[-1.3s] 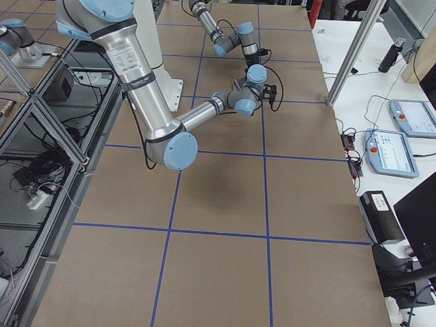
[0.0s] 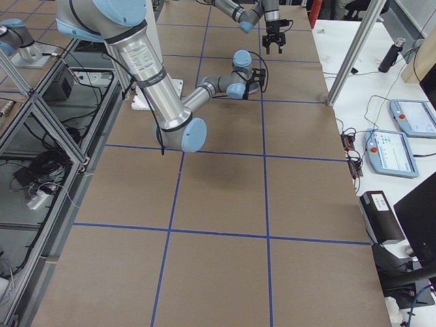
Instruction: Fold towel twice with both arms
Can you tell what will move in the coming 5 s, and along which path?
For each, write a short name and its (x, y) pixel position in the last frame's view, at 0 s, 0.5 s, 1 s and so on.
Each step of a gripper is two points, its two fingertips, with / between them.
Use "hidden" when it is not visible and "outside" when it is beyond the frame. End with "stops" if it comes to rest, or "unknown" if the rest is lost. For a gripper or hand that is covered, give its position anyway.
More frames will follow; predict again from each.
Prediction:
robot's right gripper: (248, 82)/(247, 96) (242, 80)/(244, 93) (245, 80)/(248, 93) (246, 83)/(249, 93) (246, 86)/(249, 94) (244, 87)/(247, 95) (245, 90)/(245, 91) (245, 86)/(245, 87) (242, 88)/(242, 89) (238, 87)/(239, 91) (240, 77)/(243, 90)

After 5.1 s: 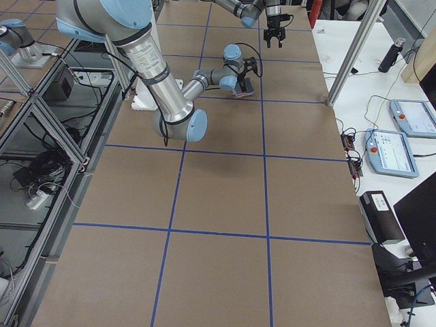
robot's left gripper: (268, 47)/(279, 47) (261, 52)/(271, 52) (248, 69)/(256, 69) (243, 77)/(250, 78) (244, 79)/(251, 81) (244, 79)/(251, 81) (256, 65)/(264, 67) (272, 39)/(278, 41) (276, 15)/(278, 21) outside/(266, 7) outside/(256, 3)
robot's right gripper: (242, 76)/(245, 89) (255, 77)/(258, 91) (264, 85)/(267, 99) (265, 87)/(269, 101) (265, 88)/(269, 102) (265, 89)/(269, 103) (270, 91)/(273, 105) (281, 110)/(285, 124) (283, 134)/(292, 147) (276, 154)/(287, 171) (253, 189)/(262, 210)

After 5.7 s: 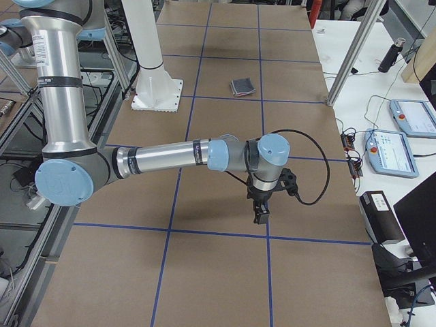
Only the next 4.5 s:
robot's left gripper: outside/(249, 1) outside outside stops
robot's right gripper: (250, 198)/(257, 221) (250, 196)/(255, 219) (249, 193)/(253, 217) (248, 194)/(250, 218) (245, 198)/(247, 222) (243, 202)/(245, 226) (248, 203)/(250, 227) stops

